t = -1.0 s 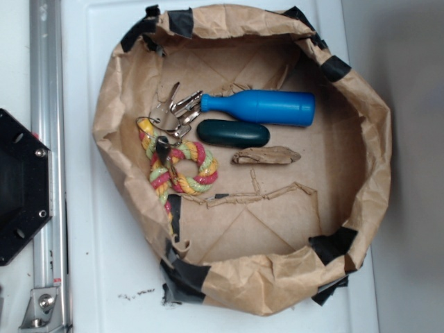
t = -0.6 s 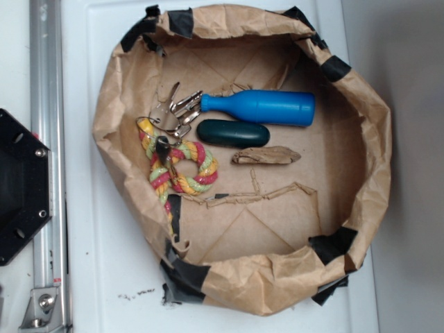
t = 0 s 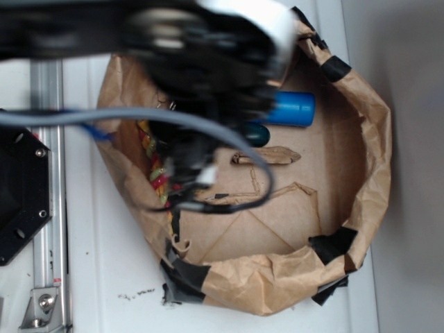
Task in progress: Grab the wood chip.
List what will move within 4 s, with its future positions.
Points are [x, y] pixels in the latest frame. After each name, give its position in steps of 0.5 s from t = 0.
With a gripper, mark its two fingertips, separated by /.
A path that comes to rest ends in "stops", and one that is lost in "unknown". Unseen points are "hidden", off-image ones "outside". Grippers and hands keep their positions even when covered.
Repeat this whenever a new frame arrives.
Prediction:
robot's right gripper: [221, 81]/[205, 158] [268, 106]/[245, 167] [279, 123]/[256, 181] [295, 149]/[272, 202] [295, 149]/[272, 202] [271, 157]/[247, 206] [261, 163]/[249, 190] [280, 172]/[271, 200] [269, 167]/[268, 203]

